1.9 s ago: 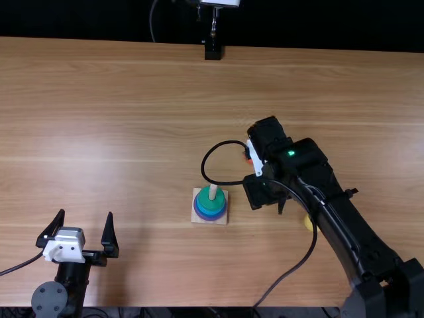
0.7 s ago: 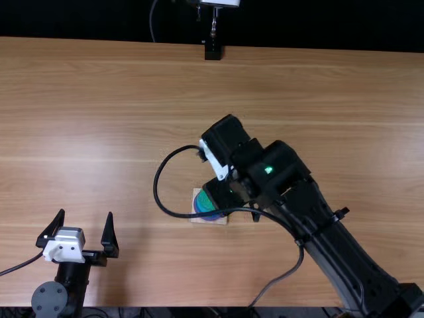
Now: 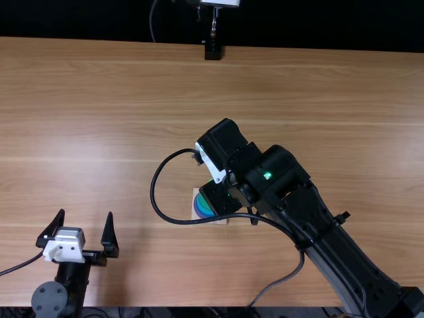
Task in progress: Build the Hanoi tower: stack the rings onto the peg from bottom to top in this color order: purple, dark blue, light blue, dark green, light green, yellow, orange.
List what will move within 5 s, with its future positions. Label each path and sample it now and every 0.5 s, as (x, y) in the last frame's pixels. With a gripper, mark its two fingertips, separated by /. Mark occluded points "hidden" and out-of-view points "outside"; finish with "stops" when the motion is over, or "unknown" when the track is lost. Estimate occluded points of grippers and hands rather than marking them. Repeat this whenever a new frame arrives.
light green ring: (215, 188) (215, 188) (215, 184) (216, 180) (217, 179) (217, 179) (217, 179) (215, 182) (214, 183) hidden hidden
robot's right gripper: (209, 200)/(230, 185) (208, 199)/(229, 184) (204, 194)/(225, 179) (208, 191)/(229, 176) (210, 189)/(231, 175) (210, 189)/(232, 175) (210, 190)/(231, 176) (206, 193)/(227, 178) (206, 194)/(227, 179) (204, 195)/(225, 180) (203, 196)/(227, 179)

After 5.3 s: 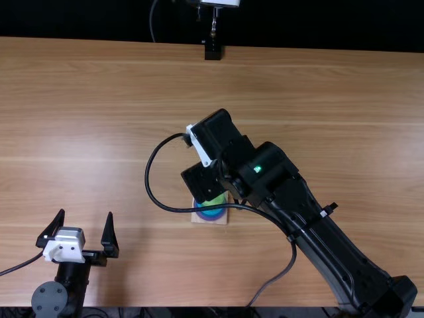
robot's right gripper: (188, 182)/(219, 161) (197, 150)/(234, 137) (269, 150)/(309, 146) (302, 195)/(342, 196) (302, 207)/(340, 208) (301, 212)/(339, 212) (301, 212)/(339, 213) (300, 217)/(339, 218) (302, 214)/(341, 215) (303, 206)/(343, 207) (295, 212)/(333, 211)

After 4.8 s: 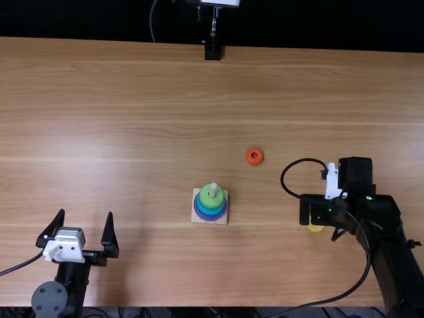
yellow ring: (315, 222) (315, 222) (315, 222) (315, 222) (315, 222) hidden hidden hidden hidden (237, 176) (219, 186)
robot's right gripper: (300, 208)/(339, 209) (294, 217)/(332, 217) (294, 225)/(332, 224) (293, 218)/(331, 217) (291, 215)/(328, 214) (292, 217)/(326, 216) (296, 218)/(315, 218) (276, 189)/(296, 184) (254, 181)/(274, 170) (220, 183)/(238, 168) (205, 193)/(222, 176)

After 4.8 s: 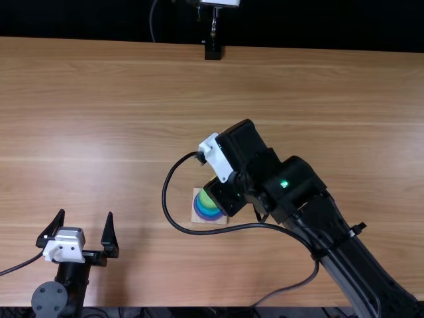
yellow ring: (219, 186) hidden hidden (212, 193) stops
robot's right gripper: (208, 192)/(225, 176) (202, 191)/(219, 175) (197, 195)/(220, 172) (186, 163)/(218, 140) (216, 155)/(253, 144) (229, 153)/(264, 146) (238, 156)/(273, 149) (236, 149)/(271, 143) (235, 149)/(270, 142) (236, 151)/(271, 144) (238, 157)/(272, 150)

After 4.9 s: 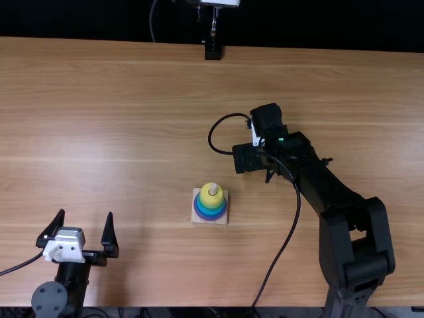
robot's right gripper: (237, 157)/(272, 150) (247, 155)/(263, 152) (248, 158)/(264, 154) (257, 170)/(274, 164) (248, 174)/(265, 166) (231, 178)/(249, 168) (219, 179)/(237, 168) (211, 184)/(228, 172) (204, 190)/(220, 177) stops

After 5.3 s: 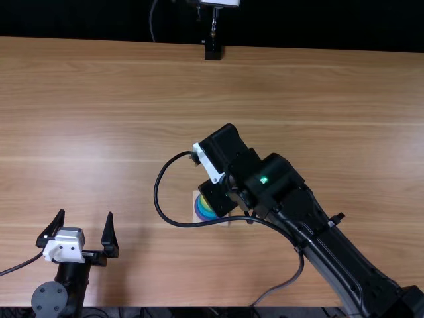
robot's right gripper: (206, 195)/(222, 182) (198, 195)/(224, 175) (229, 102)/(270, 87) (315, 126)/(369, 120) (333, 199)/(386, 199) (330, 213)/(381, 213) (313, 213)/(358, 213) (310, 214)/(355, 213) stops

